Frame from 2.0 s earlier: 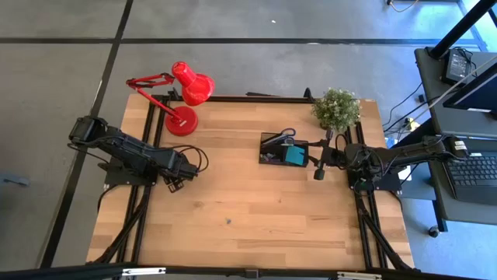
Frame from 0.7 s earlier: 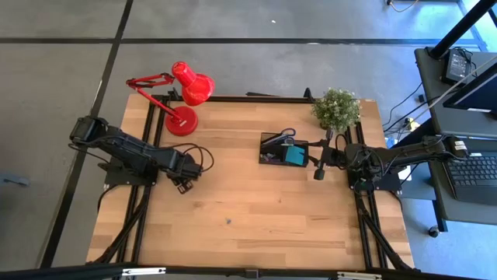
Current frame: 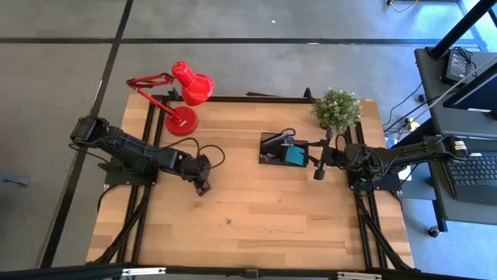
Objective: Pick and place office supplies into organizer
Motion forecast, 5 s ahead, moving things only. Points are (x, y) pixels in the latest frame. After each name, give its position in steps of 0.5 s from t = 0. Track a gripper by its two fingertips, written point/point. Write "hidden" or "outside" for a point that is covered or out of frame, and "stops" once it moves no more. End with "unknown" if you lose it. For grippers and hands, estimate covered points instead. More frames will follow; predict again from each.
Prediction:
robot's left gripper: (204, 177)/(206, 181) (232, 182)/(234, 186) (247, 180)/(250, 183) (223, 176)/(228, 178) (210, 178)/(217, 179) (199, 179)/(206, 181) stops

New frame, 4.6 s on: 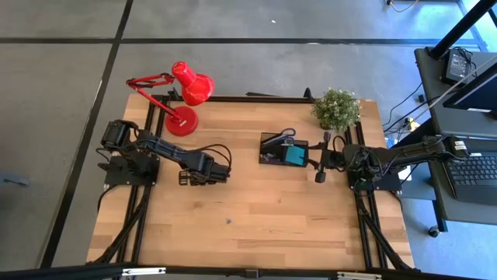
robot's left gripper: (202, 182)/(208, 181) (202, 181)/(208, 180) (203, 181)/(208, 180) (204, 180)/(207, 180) (236, 169)/(238, 170) (261, 146)/(263, 149) (268, 152)/(269, 155) (268, 152)/(270, 155) (270, 171)/(271, 177) (261, 200)/(258, 207) (242, 215)/(237, 221)

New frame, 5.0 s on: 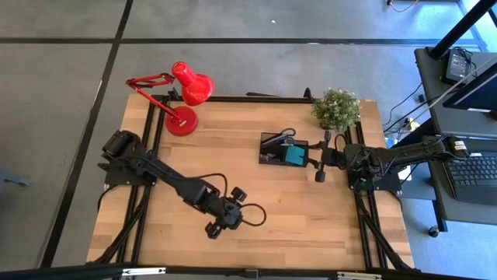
robot's left gripper: (242, 215)/(237, 221) (237, 221)/(232, 227) (233, 220)/(228, 226) (230, 219)/(225, 224) (230, 219)/(226, 224) (230, 219)/(227, 223) (230, 220)/(228, 222) (246, 205)/(245, 207) (268, 161)/(269, 163) (271, 153)/(272, 156) (271, 154)/(272, 157)

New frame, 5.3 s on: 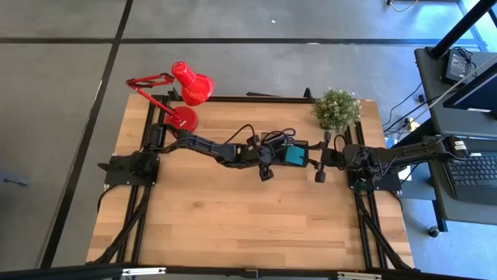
robot's left gripper: (271, 154)/(273, 157) (271, 153)/(273, 158) (259, 145)/(260, 149) (227, 134)/(229, 138) (206, 132)/(208, 136) (192, 130)/(194, 133) (185, 129)/(187, 131) (191, 134)/(192, 136) (187, 129)/(189, 131) stops
robot's right gripper: (299, 156)/(301, 148) (299, 156)/(301, 148) (300, 156)/(302, 147) (309, 150)/(312, 142) (314, 145)/(317, 137) (316, 140)/(319, 132) (315, 141)/(319, 133) (315, 141)/(318, 134) (315, 146)/(317, 138) (314, 148)/(316, 139) (313, 149)/(315, 141)

